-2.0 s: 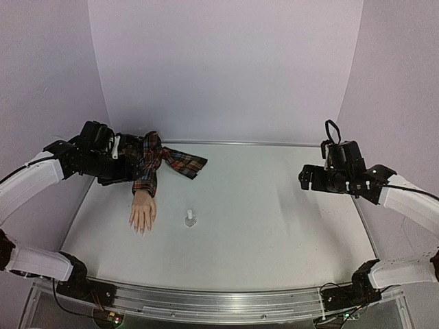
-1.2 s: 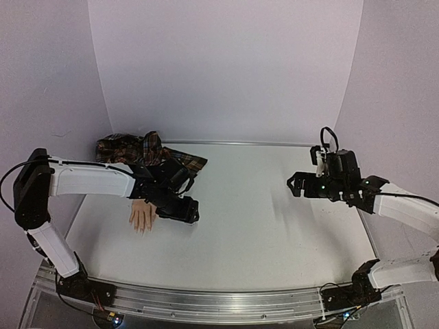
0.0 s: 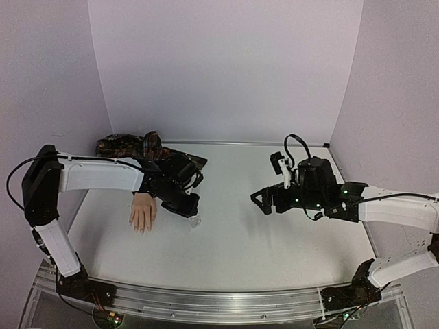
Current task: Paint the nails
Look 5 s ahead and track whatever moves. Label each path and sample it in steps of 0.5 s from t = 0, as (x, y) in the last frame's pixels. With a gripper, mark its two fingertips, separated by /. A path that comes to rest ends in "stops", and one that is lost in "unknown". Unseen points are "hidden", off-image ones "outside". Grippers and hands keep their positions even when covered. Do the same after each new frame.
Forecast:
clear nail polish bottle: (195, 221) (201, 215) (199, 210) (200, 209) (201, 209) (208, 197) (206, 195) (204, 191) hidden (207, 175) (202, 183)
white brush cap: (192, 215) (195, 206) (192, 202) (193, 201) (197, 201) (206, 187) (205, 183) (202, 179) hidden (204, 163) (199, 170)
left gripper: (192, 216)/(197, 212) (197, 208)/(200, 205) (195, 204)/(198, 201) (196, 204)/(198, 200) (196, 202)/(199, 198) (202, 188)/(203, 185) (209, 182)/(208, 179) (210, 177)/(209, 174) (207, 160)/(206, 156) (203, 161)/(203, 157) (206, 167)/(206, 160)
right gripper: (266, 212)/(250, 197) (209, 216)/(219, 199) (198, 214)/(204, 201) (195, 213)/(202, 203) (197, 212)/(202, 205) (204, 199)/(207, 194) (202, 197)/(205, 191) (200, 193)/(203, 188) (198, 176)/(204, 171) (203, 176)/(208, 169) (199, 185)/(203, 179)

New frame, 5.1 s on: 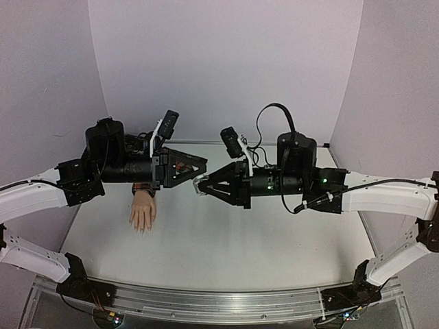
clear nail polish bottle: (201, 184) (201, 178) (200, 177) (195, 184) (194, 155) (195, 174) (195, 177) (195, 173) hidden (198, 177) (193, 173)
white brush cap: (198, 172) (199, 165) (197, 164) (192, 171) (189, 144) (191, 161) (192, 165) (192, 160) hidden (194, 165) (190, 161)
left gripper: (206, 169)/(207, 160) (199, 163)/(199, 158) (195, 162)/(195, 158) (199, 167)/(197, 163) (195, 142)/(194, 137) (203, 158)/(201, 153) (199, 157)/(198, 154) (199, 151)/(198, 147) (198, 151)/(196, 146) (196, 157)/(195, 154) (197, 154)/(195, 151)
right gripper: (198, 186)/(202, 181) (197, 179)/(202, 174) (196, 179)/(201, 173) (191, 186)/(196, 180) (188, 160)/(196, 155) (191, 177)/(200, 169) (191, 179)/(199, 171) (191, 171)/(198, 165) (193, 168)/(201, 162) (194, 178)/(201, 171) (189, 175)/(197, 169)

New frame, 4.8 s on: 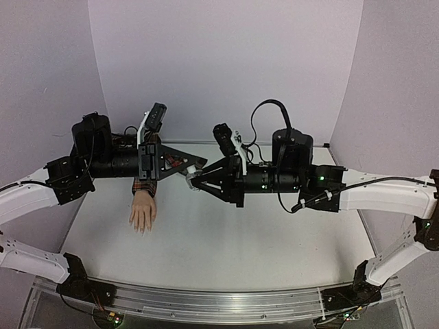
clear nail polish bottle: (194, 180) (192, 158) hidden (201, 163) (193, 172) (191, 165) (205, 155) (198, 168) (195, 172) stops
white brush cap: (191, 169) (187, 146) hidden (198, 149) (189, 159) (188, 152) (202, 143) (191, 157) (189, 160) (188, 161) (185, 157)
left gripper: (198, 160)/(197, 158) (193, 141)/(192, 137) (192, 145)/(190, 141) (189, 152)/(188, 148) (190, 153)/(190, 149) (191, 149)/(190, 145) (196, 156)/(195, 152) (193, 150)/(193, 145) (193, 155)/(193, 151) (192, 160)/(193, 156) (189, 157)/(190, 153)
right gripper: (191, 182)/(198, 175) (186, 160)/(196, 156) (192, 159)/(200, 154) (197, 165)/(204, 159) (189, 173)/(195, 168) (186, 167)/(193, 161) (200, 156)/(209, 151) (192, 170)/(202, 164) (190, 174)/(200, 167) stops

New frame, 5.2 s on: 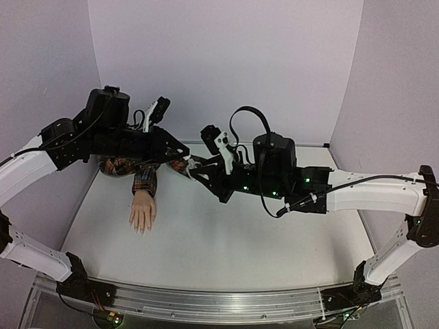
clear nail polish bottle: (194, 170) (194, 170) (195, 171) (210, 175) (266, 171) (288, 174) (291, 176) stops
white brush cap: (184, 156) (183, 154) (179, 151) (172, 158) (156, 198) (145, 219) (137, 222) stops
left gripper: (188, 154)/(189, 150) (187, 152)/(188, 148) (182, 149)/(183, 145) (174, 155)/(175, 151) (157, 198)/(160, 194) (146, 218)/(148, 214) (137, 222)/(139, 219) (137, 224)/(140, 221) stops
right gripper: (189, 172)/(200, 165) (189, 172)/(200, 165) (190, 173)/(200, 166) (206, 177)/(215, 170) (261, 173)/(271, 167) (283, 177)/(293, 170) (286, 178)/(296, 172) stops

